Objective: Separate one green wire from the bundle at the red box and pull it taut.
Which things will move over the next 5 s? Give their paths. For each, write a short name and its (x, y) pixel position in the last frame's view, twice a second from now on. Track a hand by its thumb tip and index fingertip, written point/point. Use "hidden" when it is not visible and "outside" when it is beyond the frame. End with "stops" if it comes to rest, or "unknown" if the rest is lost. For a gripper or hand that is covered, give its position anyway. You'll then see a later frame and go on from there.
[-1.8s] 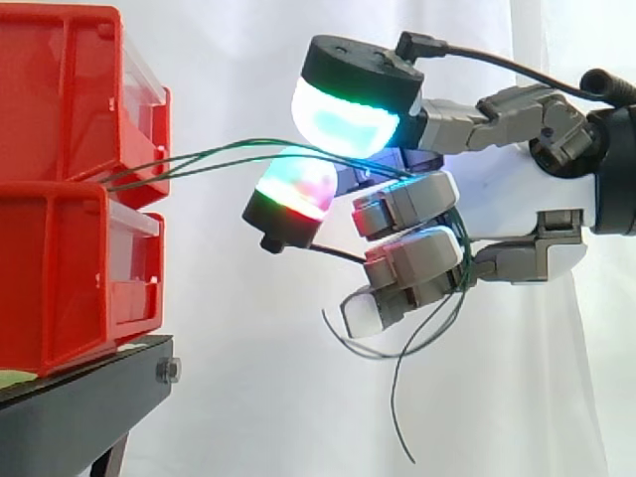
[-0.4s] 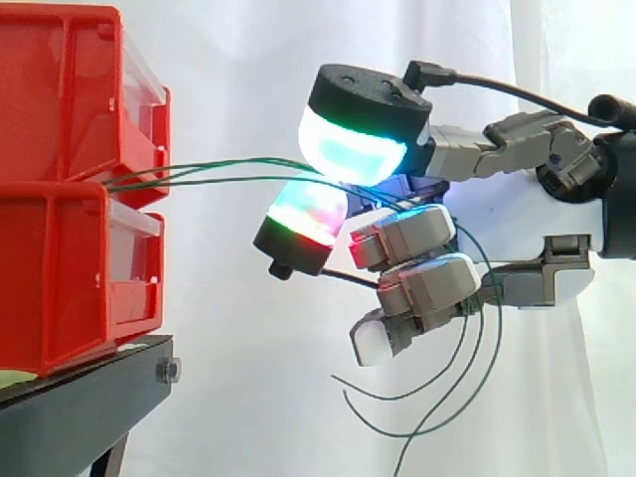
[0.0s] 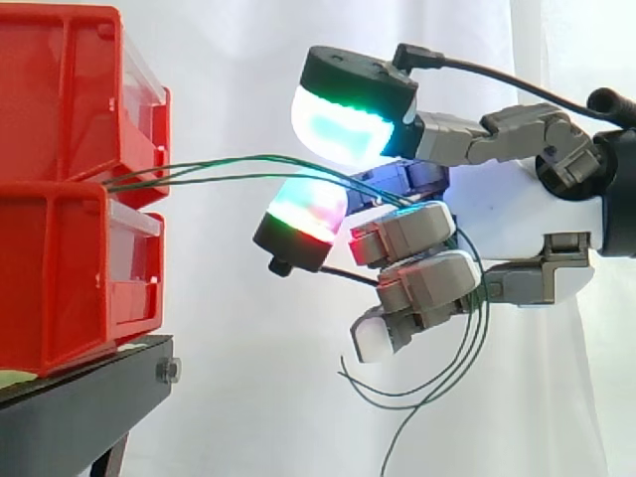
green wire: (397, 200) (399, 203) (399, 204) (397, 214) (395, 213) (395, 207) (389, 211) (389, 209) (393, 207) stops
green wire: (407, 201) (409, 203) (411, 204) (412, 207) (410, 206) (401, 206) (395, 203) stops
five-fingered robot hand: (337, 159)/(317, 178) (340, 174)/(318, 181) (348, 182)/(319, 185) (340, 180)/(312, 182) (337, 180)/(310, 183) (334, 162)/(309, 182) (340, 182)/(307, 183) (344, 178)/(307, 184) (340, 163)/(305, 184) (338, 180)/(305, 184) (341, 179)/(305, 183)

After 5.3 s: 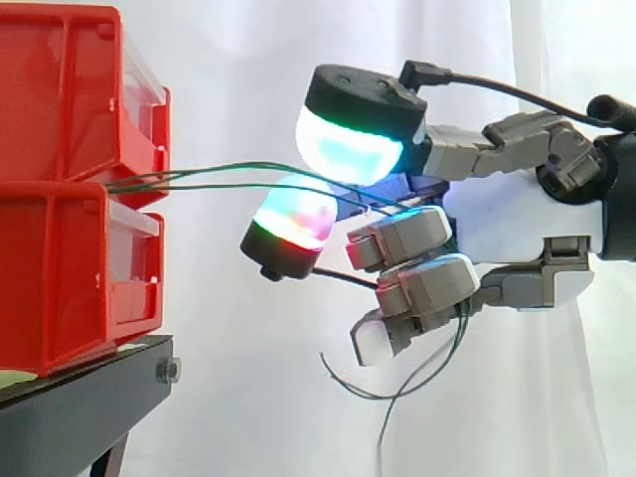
green wire: (379, 211) (377, 210) (376, 209) (377, 209) (379, 209) (382, 209) (383, 208) (386, 197) (390, 186) (393, 177) (398, 175)
green wire: (389, 202) (385, 206) (384, 207) (386, 202) (389, 201) (392, 205) (396, 197) (407, 190) (418, 184) (428, 180) (429, 183)
green wire: (393, 203) (389, 207) (388, 208) (390, 203) (393, 202) (396, 207) (399, 198) (412, 188) (425, 179) (436, 171) (441, 172)
five-fingered robot hand: (343, 178)/(305, 183) (340, 182)/(308, 183) (340, 183)/(309, 183) (343, 180)/(308, 182) (343, 178)/(309, 182) (338, 180)/(311, 182) (344, 187)/(311, 182) (355, 180)/(316, 170) (366, 174)/(321, 158) (372, 166)/(325, 148) (359, 149)/(324, 149)

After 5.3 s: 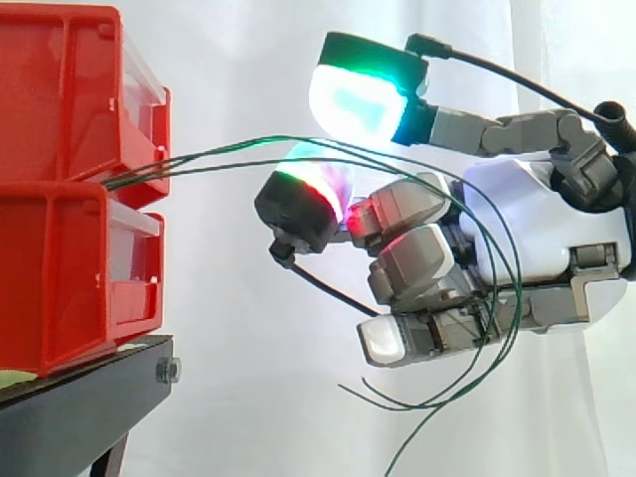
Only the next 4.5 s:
green wire: (400, 173) (397, 182) (376, 216) (328, 258) (282, 296) (278, 298) (277, 301) stops
green wire: (430, 185) (422, 194) (405, 234) (433, 215) (401, 280) (418, 248) (426, 234) stops
green wire: (444, 172) (429, 197) (414, 224) (456, 178) (437, 248) (444, 219) (448, 208) stops
five-fingered robot hand: (351, 139)/(324, 150) (350, 156)/(324, 155) (353, 184)/(329, 182) (410, 142)/(384, 149) (435, 235)/(406, 238) (424, 193)/(394, 192) (419, 177)/(389, 174) stops

